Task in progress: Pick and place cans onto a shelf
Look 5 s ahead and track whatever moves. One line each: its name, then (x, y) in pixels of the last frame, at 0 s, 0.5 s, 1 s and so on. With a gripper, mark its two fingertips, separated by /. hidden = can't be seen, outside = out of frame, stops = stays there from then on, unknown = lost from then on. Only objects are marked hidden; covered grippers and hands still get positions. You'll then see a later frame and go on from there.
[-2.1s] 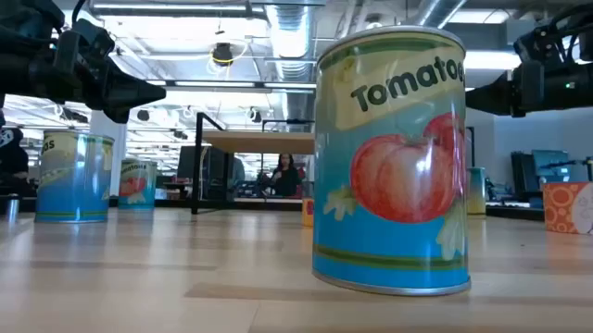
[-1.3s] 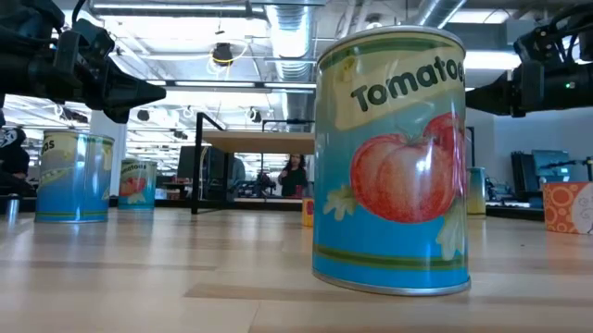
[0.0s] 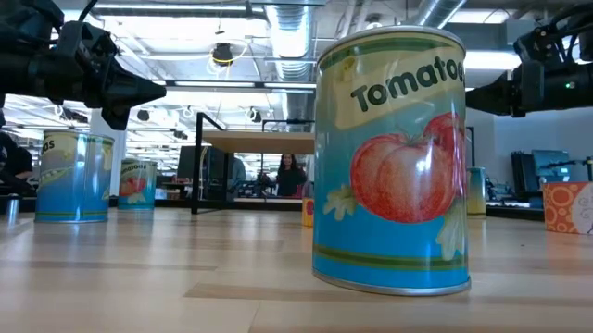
blue peas can: (75, 177) (75, 177) (75, 177) (75, 177) (75, 177) (75, 177) (78, 177) (152, 146) (276, 89) (299, 66) (305, 92)
robot's left gripper: (165, 95)/(165, 94) (138, 28)/(138, 28) (155, 44)/(155, 44) (158, 84)/(158, 84) (109, 95)/(109, 94) (73, 125)/(58, 122) (83, 144)/(77, 146) (157, 95)/(157, 95) (268, 57)/(268, 57) (292, 31)/(292, 31) (308, 66)/(308, 66)

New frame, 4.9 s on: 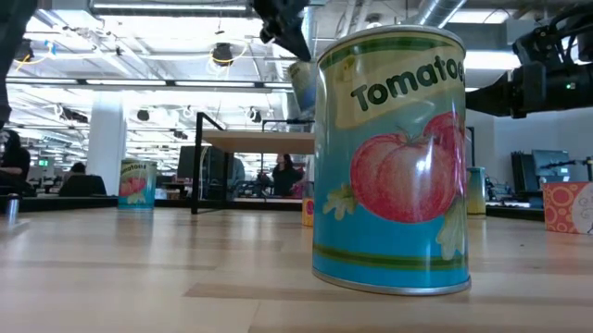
blue peas can: (307, 87) (296, 113) (292, 121) (288, 121) stops
robot's left gripper: (308, 60)/(308, 60) (302, 91)/(302, 91) (297, 101)/(297, 101) (292, 101)/(292, 101) (292, 101)/(292, 101) (295, 96)/(295, 96) (294, 100)/(294, 100) (295, 99)/(297, 99) (306, 62)/(307, 61) (322, 34)/(322, 34) (259, 64)/(259, 64)

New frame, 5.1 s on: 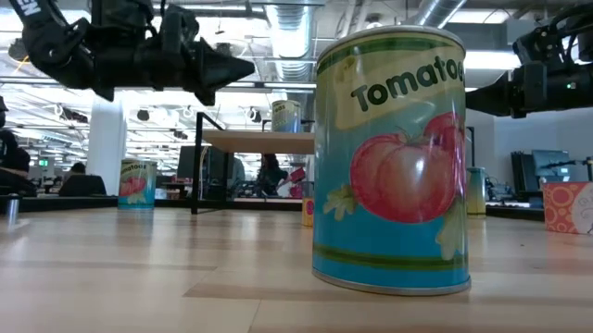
orange patterned tin: (578, 208) (578, 208) (578, 208) (578, 208) (578, 208) (575, 207) (562, 202) (466, 165) (371, 129) (333, 122) (334, 127)
robot's left gripper: (253, 67)/(253, 67) (225, 65)/(225, 65) (221, 84)/(221, 84) (222, 89)/(222, 89) (222, 100)/(222, 100) (222, 103)/(222, 103) (222, 105)/(222, 105) stops
robot's right gripper: (451, 104)/(451, 104) (451, 98)/(450, 99) (454, 87)/(453, 87) (502, 147)/(502, 147) (585, 163)/(583, 162) (572, 192)/(570, 186) (557, 183)/(557, 183) (379, 74)/(380, 75) (329, 90)/(329, 90) (328, 113)/(328, 112) (330, 114)/(330, 113)

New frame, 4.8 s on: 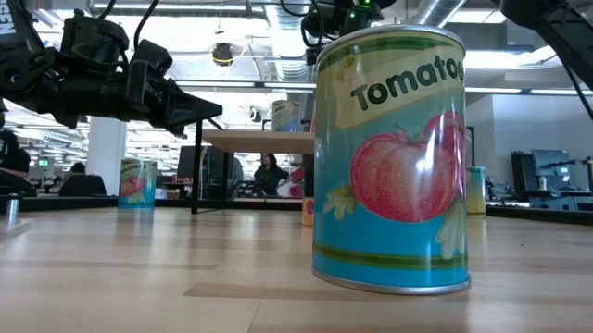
robot's right gripper: (329, 113)/(329, 113) (331, 114)/(331, 114) (330, 114)/(329, 114) (326, 125)/(325, 124) (326, 125)/(325, 123) (328, 125)/(327, 123) (328, 118)/(327, 117) (327, 118)/(325, 116) (343, 66)/(343, 66) (353, 69)/(353, 69) (410, 69)/(411, 69)

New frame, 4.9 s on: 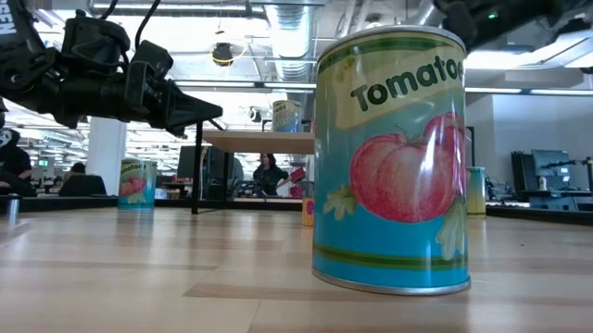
blue tomato can: (137, 184) (137, 184) (137, 184) (137, 184) (137, 184) (137, 184) (133, 173) (124, 147) (201, 93) (285, 139) hidden
robot's left gripper: (222, 111)/(222, 111) (224, 114)/(224, 114) (217, 88)/(217, 88) (173, 85)/(173, 85) (148, 128)/(149, 129) (146, 160)/(148, 164) (143, 168)/(143, 168) (120, 123)/(120, 123) (167, 36)/(167, 36) (265, 92)/(265, 92) (362, 105)/(362, 105)
robot's right gripper: (398, 65)/(398, 65) (436, 102)/(437, 102) (423, 70)/(423, 70) (427, 60)/(427, 60) stops

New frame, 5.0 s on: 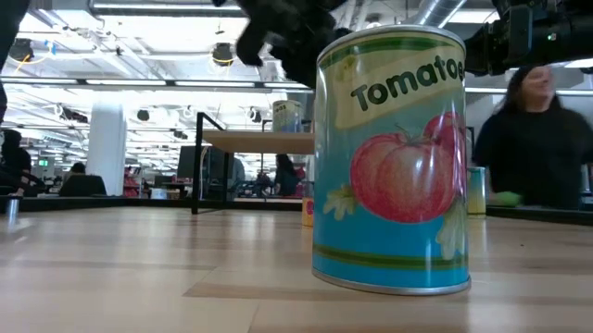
robot's left gripper: (362, 105)/(362, 105) (374, 142)/(374, 142) (374, 133)/(369, 137) (338, 95)/(338, 95) (248, 26)/(248, 26) (201, 49)/(201, 49) (199, 59)/(199, 59) stops
robot's right gripper: (427, 56)/(427, 56) (427, 58)/(427, 58) (427, 58)/(427, 58) (425, 61)/(425, 61) (423, 69)/(420, 70) (428, 120)/(411, 118) (415, 157)/(407, 154) (396, 105)/(396, 105) (371, 59)/(371, 59) (371, 92)/(371, 92) (367, 98)/(367, 98)

